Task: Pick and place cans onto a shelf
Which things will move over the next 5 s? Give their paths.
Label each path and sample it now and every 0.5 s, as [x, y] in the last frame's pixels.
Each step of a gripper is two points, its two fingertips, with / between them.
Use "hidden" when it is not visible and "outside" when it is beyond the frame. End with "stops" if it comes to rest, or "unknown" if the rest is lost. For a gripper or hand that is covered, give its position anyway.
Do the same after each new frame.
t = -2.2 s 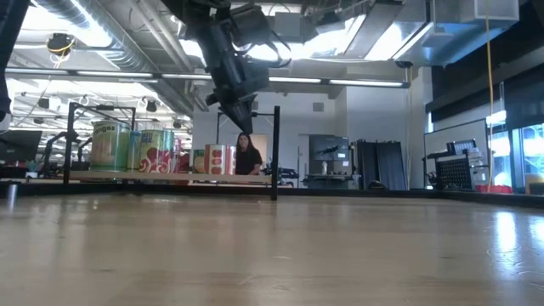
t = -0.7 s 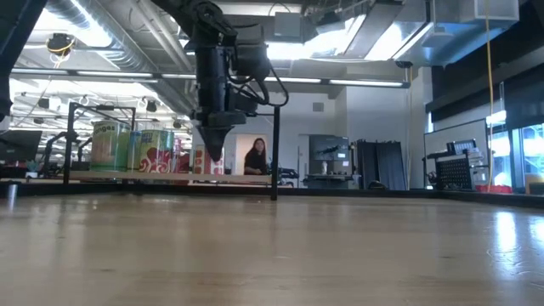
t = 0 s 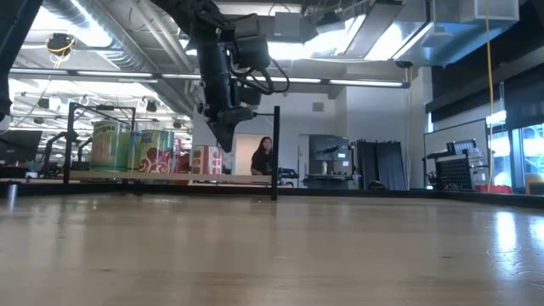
robot's left gripper: [229, 151]/[229, 151] [226, 150]/[226, 150] [204, 130]/[204, 130] [204, 134]/[204, 134] [203, 135]/[203, 135] [201, 145]/[201, 145] [193, 146]/[193, 146] [200, 112]/[200, 112] [184, 41]/[184, 41] [99, 18]/[99, 18] outside
robot's right gripper: outside outside outside outside outside outside outside outside [336, 4]/[336, 4] outside outside

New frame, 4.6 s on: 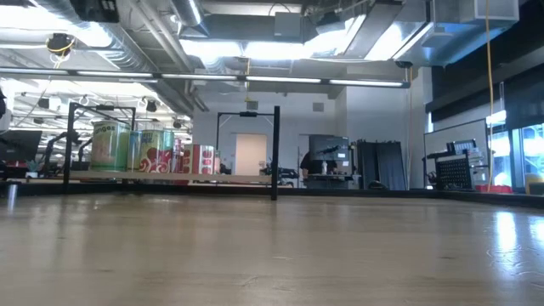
robot's left gripper: [82, 11]/[82, 11] outside outside outside outside outside outside outside outside outside outside

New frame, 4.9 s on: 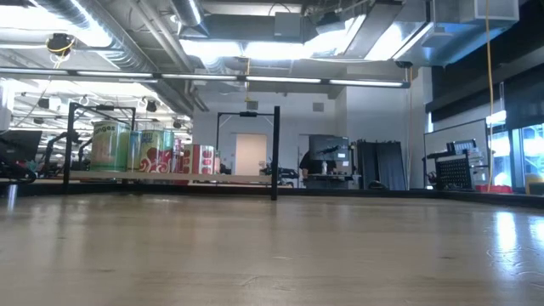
teal tuna can: hidden hidden [89, 115] [156, 160] [175, 196] stops
robot's left gripper: outside outside [44, 105]/[44, 105] [153, 152]/[153, 152] [175, 187]/[176, 186] [197, 163]/[199, 161] [195, 69]/[195, 67] outside outside outside outside
robot's right gripper: outside outside outside outside outside outside outside outside [250, 23]/[244, 31] [201, 118]/[197, 120] [188, 170]/[184, 169]

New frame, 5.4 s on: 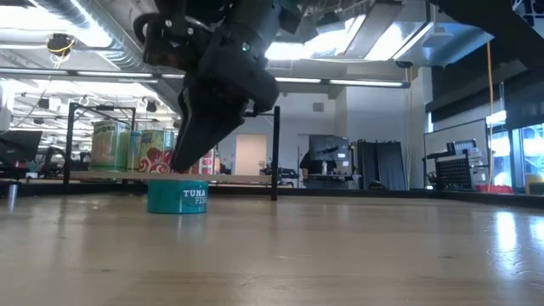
teal tuna can: [178, 196] [178, 196] [179, 196] [181, 187] [189, 147] [199, 107] [216, 81] [231, 94] [239, 118] [242, 141] [239, 153]
robot's right gripper: [182, 182]/[179, 179] [183, 182]/[180, 181] [184, 206]/[181, 203] [185, 201]/[185, 201] [180, 152]/[180, 152] [195, 103]/[195, 104] [214, 74]/[214, 74] [222, 89]/[222, 89] [235, 111]/[235, 111] [233, 132]/[233, 132] [230, 147]/[230, 147]

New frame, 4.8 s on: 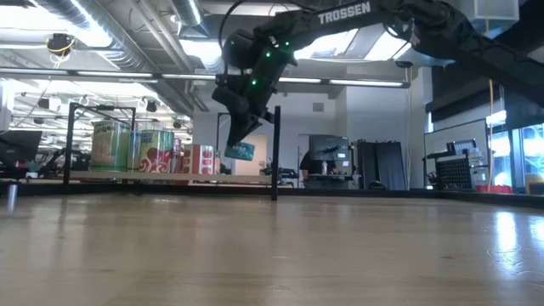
teal tuna can: [240, 151] [237, 156] [237, 157] [237, 158] [237, 161] [236, 164] stops
robot's left gripper: outside outside outside outside outside outside outside [158, 17]/[158, 16] [224, 63]/[224, 61] [233, 121]/[232, 120] [231, 163]/[230, 163]
robot's right gripper: [232, 143]/[232, 143] [230, 148]/[230, 148] [228, 150]/[230, 150] [228, 150]/[229, 150] [224, 147]/[227, 148] [225, 152]/[225, 152] [222, 108]/[222, 108] outside outside outside outside

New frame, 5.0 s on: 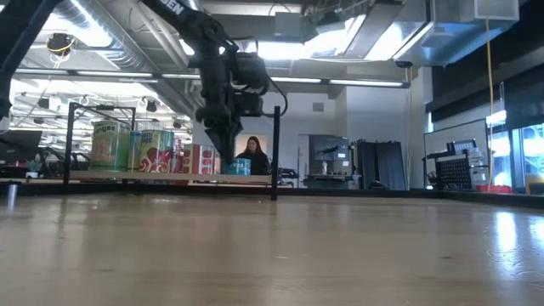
teal tuna can: [235, 167] [237, 167] [238, 167] [239, 167] [239, 167] [239, 167] [240, 161] [243, 162] [248, 165] [252, 168] [252, 168]
robot's left gripper: [231, 163]/[230, 163] [243, 159]/[241, 160] [235, 144]/[233, 145] [232, 149]/[230, 149] [236, 161]/[234, 162] [246, 158]/[244, 160] [237, 159]/[235, 160] [245, 142]/[244, 143] [243, 135]/[242, 136] [250, 122]/[250, 122] [256, 141]/[256, 142]

